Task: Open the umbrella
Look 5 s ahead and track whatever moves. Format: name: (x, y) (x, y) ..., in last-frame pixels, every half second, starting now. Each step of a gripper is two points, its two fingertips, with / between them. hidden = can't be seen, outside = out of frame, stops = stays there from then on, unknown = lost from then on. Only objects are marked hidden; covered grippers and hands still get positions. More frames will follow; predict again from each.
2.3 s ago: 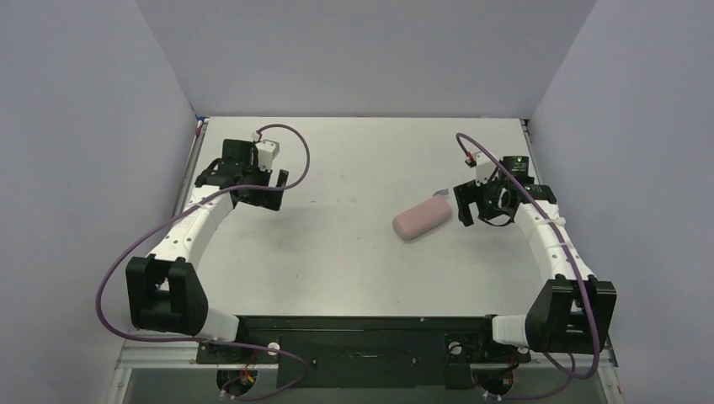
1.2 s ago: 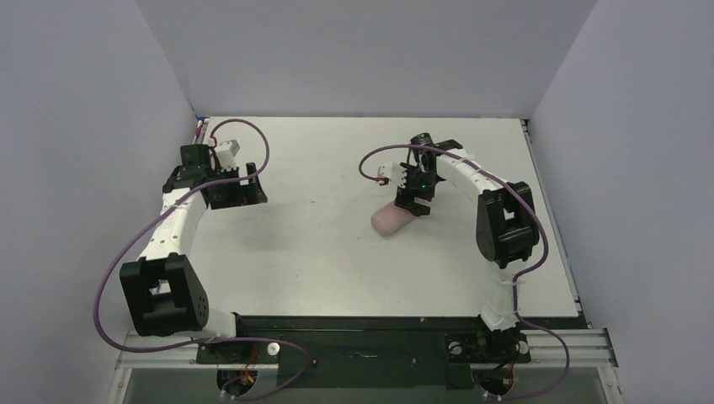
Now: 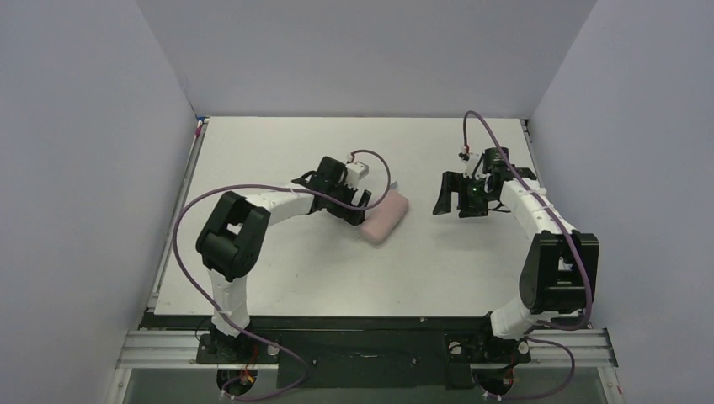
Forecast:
pink zippered umbrella case: (385, 218) (404, 222) (404, 222) (402, 223) (395, 239) (394, 251) (395, 250) stops
robot's left gripper: (341, 208)/(363, 221) (355, 220)/(374, 233) (297, 187)/(322, 196) (279, 193)/(308, 200) (299, 209)/(319, 220) (320, 226)/(339, 239) (332, 223)/(347, 236) (349, 232)/(358, 244) (360, 246)/(366, 257) (368, 250)/(373, 258) (371, 254)/(371, 255)
robot's right gripper: (435, 213)/(459, 215) (428, 221)/(453, 215) (395, 227)/(423, 215) (394, 234)/(415, 223) (396, 256)/(404, 238) (409, 269)/(414, 239) (412, 272)/(419, 243) (417, 263)/(420, 244) stops

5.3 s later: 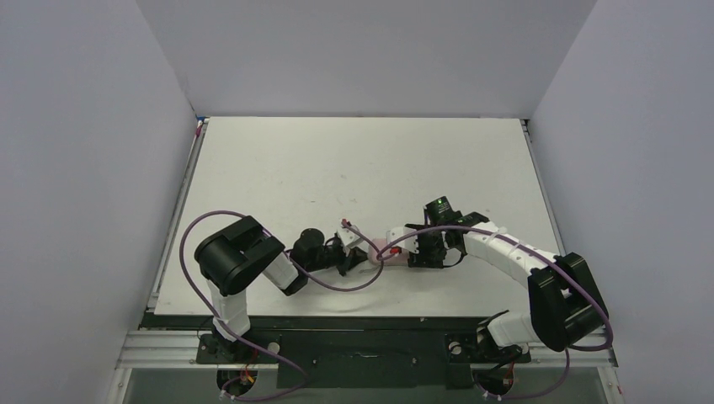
pink zippered umbrella case: (399, 252) (399, 258) (407, 259) (418, 260) (417, 255) (404, 249) (400, 251) (405, 244) (413, 243) (416, 242) (408, 239)
robot's left gripper: (368, 254)/(369, 255) (368, 257)/(368, 258) (369, 261)/(369, 262) (387, 267)/(387, 268) (395, 271)/(396, 273) (388, 265)/(388, 267) (373, 237)/(374, 238) (376, 252)/(376, 253) (387, 261)/(388, 262) stops
robot's right gripper: (423, 263)/(421, 244) (425, 260)/(415, 242) (429, 239)/(440, 215) (433, 245)/(459, 245) (414, 251)/(433, 255) (406, 245)/(410, 245) (401, 252)/(405, 250) (400, 214)/(413, 206) (441, 233)/(464, 236) (423, 236)/(444, 244) (423, 227)/(426, 228)

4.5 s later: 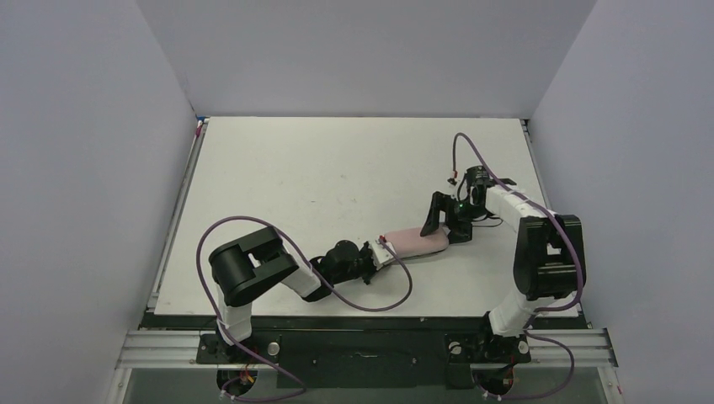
pink zippered umbrella case: (416, 242) (407, 239) (404, 242) (402, 246) (403, 250) (403, 253) (404, 254) (402, 256) (395, 255) (391, 254) (386, 251)
lavender folding umbrella: hidden hidden hidden hidden hidden hidden hidden (403, 258) (396, 258) (393, 257) (389, 255)
robot's left gripper: (391, 262)/(391, 263) (387, 264)/(388, 265) (372, 255)/(373, 256) (375, 253)/(376, 254) (386, 243)/(386, 245) (385, 235)/(386, 238) (342, 210)/(361, 236) (351, 233)/(364, 265) (374, 235)/(387, 267) (392, 230)/(409, 260) (370, 224)/(392, 250)
robot's right gripper: (421, 235)/(442, 243) (423, 228)/(425, 228) (421, 229)/(423, 228) (412, 229)/(414, 227) (409, 232)/(411, 229) (409, 233)/(411, 231) (414, 240)/(428, 243) (410, 241)/(424, 242) (395, 228)/(410, 230) (393, 218)/(407, 221) (412, 209)/(427, 210)

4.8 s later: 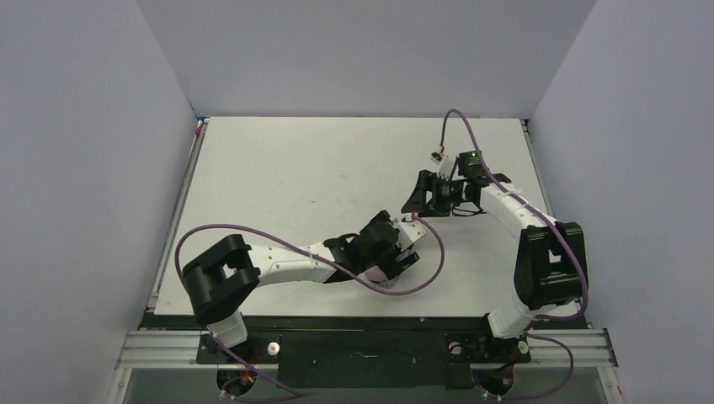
pink zippered umbrella case: (389, 253) (380, 247) (372, 242) (371, 242) (371, 241) (370, 236) (373, 236) (374, 236) (375, 236) (382, 234) (447, 207)
lavender folding umbrella: (392, 257) (385, 253) (383, 252) (383, 252) (382, 250) (377, 242) (379, 219) (377, 202) (335, 222) (335, 237) (406, 210)
robot's left gripper: (382, 232)/(402, 260) (354, 210)/(375, 227) (339, 226)/(352, 232) (344, 228)/(355, 232) (345, 227)/(354, 230) (342, 225)/(351, 228) (340, 224)/(349, 226) (302, 183)/(327, 184) (227, 184)/(256, 174) (226, 194)/(256, 185) (235, 190)/(264, 183)
robot's right gripper: (403, 211)/(417, 214) (418, 217)/(433, 211) (401, 241)/(403, 217) (395, 252)/(384, 230) (392, 258)/(378, 241) (383, 247)/(381, 243) (390, 219)/(390, 213) (386, 203)/(388, 198) (317, 231)/(320, 228) (335, 234)/(339, 231) (409, 205)/(413, 204)

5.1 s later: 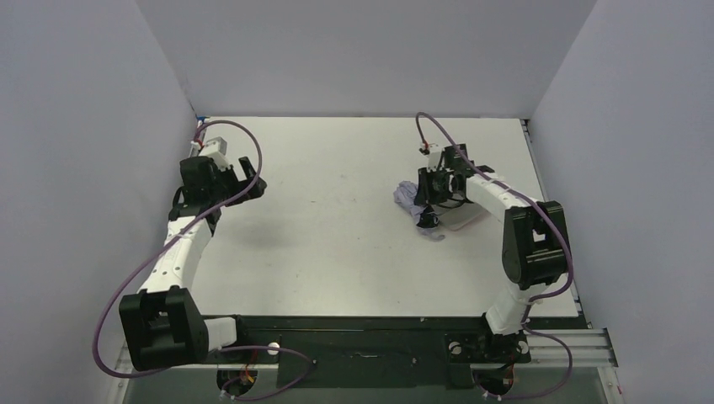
lavender folding umbrella: (416, 206) (403, 174) (375, 110) (363, 97) (360, 94) (360, 93) (366, 88) (369, 85) (365, 91) (364, 95) (377, 85)
robot's left gripper: (236, 191)/(265, 183) (270, 174)/(296, 179) (329, 165)/(349, 178) (347, 154)/(361, 165) (356, 159)/(357, 160) (355, 172)/(356, 173) (360, 194)/(366, 203) (328, 149)/(341, 163) (351, 144)/(363, 153) (372, 164)/(377, 169) (378, 190)/(382, 194)
robot's right gripper: (415, 203)/(419, 202) (397, 179)/(401, 179) (380, 102)/(383, 104) (367, 94)/(369, 96) (366, 90)/(368, 92) (365, 92)/(367, 94) (375, 72)/(377, 74) (378, 79)/(381, 80) (369, 85)/(372, 86) (372, 76)/(374, 77) (389, 50)/(392, 51)

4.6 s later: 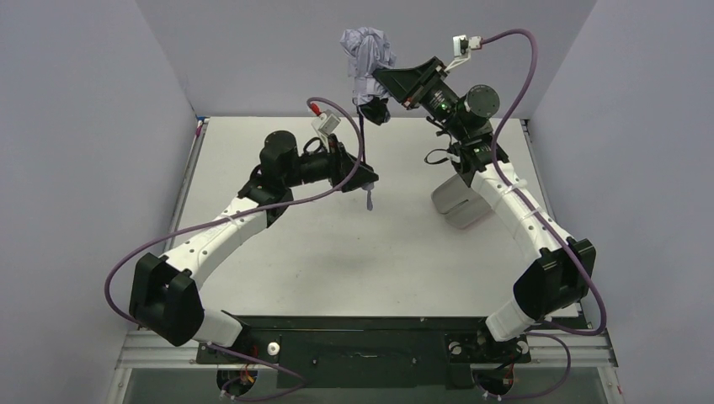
lavender folding umbrella: (367, 93) (381, 82) (385, 81) (386, 82) (378, 111) (367, 138) (360, 143) (355, 147) (354, 168) (353, 169) (352, 174)
robot's left gripper: (374, 170)/(378, 176) (378, 191)/(381, 195) (375, 214)/(378, 218) (375, 218)/(377, 222) (334, 151)/(350, 165) (351, 128)/(364, 144) (368, 133)/(370, 137) (353, 134)/(358, 135) (354, 149)/(361, 150) (356, 151)/(362, 153) (353, 155)/(360, 157)
robot's right gripper: (376, 71)/(378, 72) (392, 45)/(394, 46) (413, 19)/(415, 21) (404, 26)/(407, 27) (392, 65)/(394, 65) (369, 92)/(370, 91) (362, 100)/(363, 99) (385, 105)/(400, 102) (363, 134)/(378, 124) (355, 138)/(372, 128) (361, 137)/(363, 135)

